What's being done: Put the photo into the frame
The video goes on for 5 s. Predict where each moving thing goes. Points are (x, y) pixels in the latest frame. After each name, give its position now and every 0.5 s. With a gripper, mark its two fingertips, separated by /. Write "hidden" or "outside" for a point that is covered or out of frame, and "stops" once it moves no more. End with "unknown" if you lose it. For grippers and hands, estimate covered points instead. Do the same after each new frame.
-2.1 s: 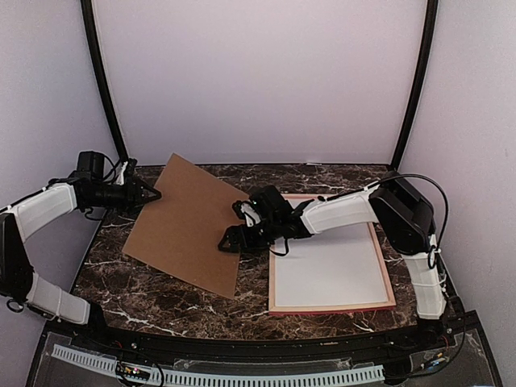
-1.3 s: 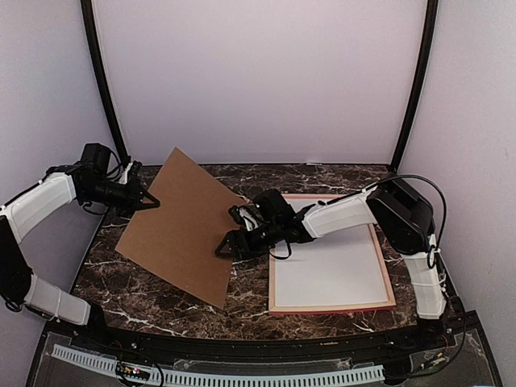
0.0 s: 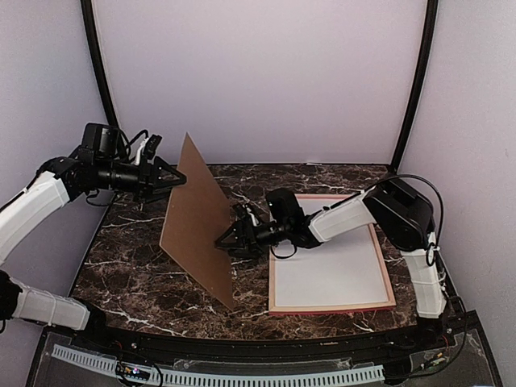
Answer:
brown backing board: (202, 223) (214, 221) (226, 220) (238, 219) (244, 226) (240, 240) (231, 252) (231, 253) (236, 253) (251, 251) (311, 199)
robot's left gripper: (178, 190)/(185, 180) (203, 184)/(211, 173) (218, 183)/(226, 173) (225, 182)/(233, 172) (220, 189)/(230, 180) (192, 254)/(209, 248) (172, 260)/(193, 254) (172, 267)/(194, 262) (181, 264)/(201, 257) (183, 251)/(203, 246) (202, 227)/(224, 224)
robot's right gripper: (218, 244)/(230, 253) (241, 190)/(252, 203) (238, 157)/(250, 172) (234, 164)/(247, 178) (244, 178)/(254, 185) (257, 211)/(264, 215) (256, 225)/(261, 229) (257, 228)/(261, 231) (261, 227)/(263, 229) (276, 221)/(277, 222) (341, 175)/(341, 175)

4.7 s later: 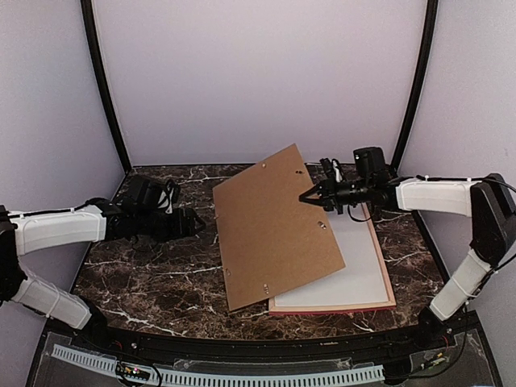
brown backing board: (273, 227) (338, 179) (347, 180) (348, 182) (347, 186) (338, 196) (309, 216) (284, 232) (271, 237) (266, 244) (264, 247)
wooden picture frame: (327, 251) (327, 251) (327, 251) (327, 251) (318, 252) (289, 254) (267, 255) (263, 256) stops
robot's left gripper: (184, 232)/(206, 226) (230, 233)/(253, 232) (258, 246)/(276, 249) (265, 247)/(277, 248) (262, 245)/(270, 246) (229, 244)/(235, 244) (204, 255)/(212, 253) (190, 251)/(208, 247) (186, 215)/(209, 213) (187, 221)/(210, 221) (189, 225)/(212, 225)
robot's right gripper: (301, 199)/(301, 199) (373, 161)/(373, 161) (386, 160)/(386, 160) (385, 164)/(385, 165) (384, 169)/(384, 169) (376, 176)/(376, 177) (341, 192)/(342, 193) (316, 208)/(317, 209) (303, 214)/(303, 215) (301, 226)/(301, 227) (300, 228)/(300, 229)

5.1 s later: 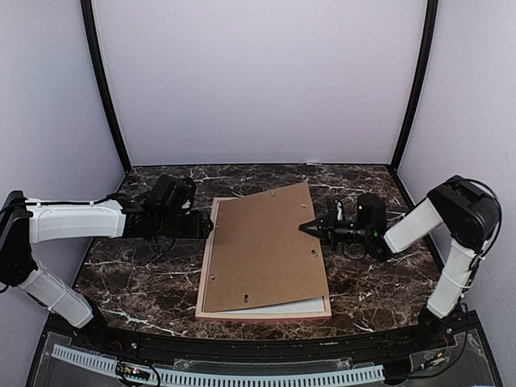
robot's left gripper: (190, 226)/(212, 226) (192, 230)/(214, 230) (193, 233)/(215, 232) (196, 234)/(217, 234) (228, 247)/(246, 248) (245, 254)/(263, 255) (243, 253)/(262, 254) (240, 253)/(259, 253) (236, 253)/(256, 253) (233, 253)/(253, 253) (226, 255)/(247, 256)
robot's right gripper: (300, 228)/(300, 229) (299, 230)/(299, 230) (298, 230)/(298, 231) (294, 229)/(297, 239) (287, 235)/(296, 247) (287, 236)/(298, 247) (287, 237)/(300, 246) (288, 237)/(302, 246) (289, 237)/(305, 244) (291, 236)/(307, 243) (290, 237)/(308, 241)

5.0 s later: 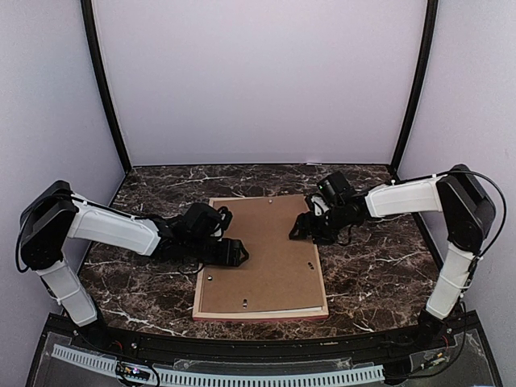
brown backing board: (260, 252) (259, 252) (259, 252) (259, 252) (259, 253) (259, 254) (259, 254) (259, 254) (259, 255) (265, 259) (266, 260)
robot's left gripper: (226, 255)/(247, 256) (223, 252)/(244, 253) (228, 250)/(249, 253) (229, 254)/(249, 256) (227, 255)/(248, 257) (220, 244)/(242, 247) (195, 223)/(218, 224) (191, 228)/(214, 230) (188, 231)/(211, 233) (192, 228)/(216, 235) (200, 233)/(224, 241)
robot's right gripper: (290, 237)/(308, 241) (288, 239)/(307, 242) (288, 239)/(308, 241) (289, 238)/(308, 240) (291, 238)/(311, 239) (297, 232)/(316, 232) (303, 236)/(315, 236) (306, 240)/(316, 240) (309, 242)/(314, 242) (315, 245)/(319, 245) (316, 246)/(320, 246)

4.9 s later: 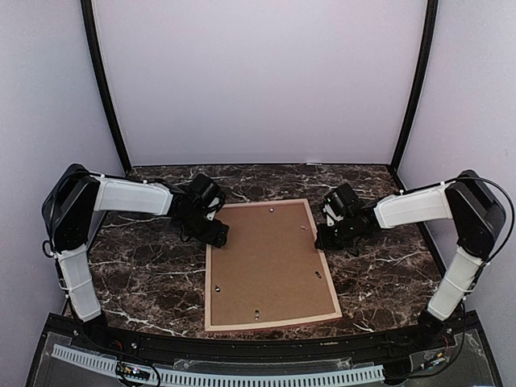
robot's left gripper: (200, 233)/(224, 242) (204, 233)/(222, 239) (205, 234)/(216, 237) (206, 234)/(215, 236) (206, 233)/(215, 235) (202, 232)/(216, 234) (199, 231)/(216, 233) (196, 224)/(214, 225) (197, 228)/(215, 230) (199, 230)/(217, 232) (196, 235)/(215, 236)

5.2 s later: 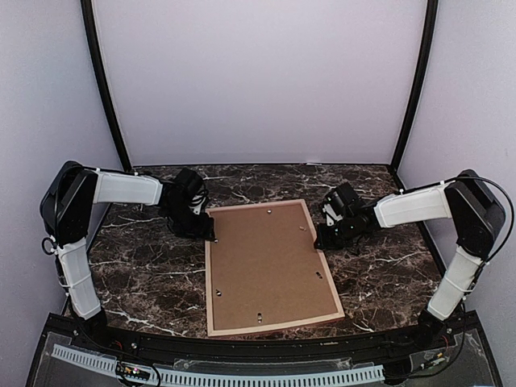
robot's left gripper: (195, 238)/(214, 239) (196, 240)/(215, 242) (200, 238)/(219, 240) (205, 235)/(220, 236) (206, 235)/(216, 235) (206, 236)/(216, 236) (204, 236)/(218, 236) (198, 234)/(220, 235) (197, 274)/(222, 279) (203, 288)/(224, 293) (204, 289)/(219, 293)

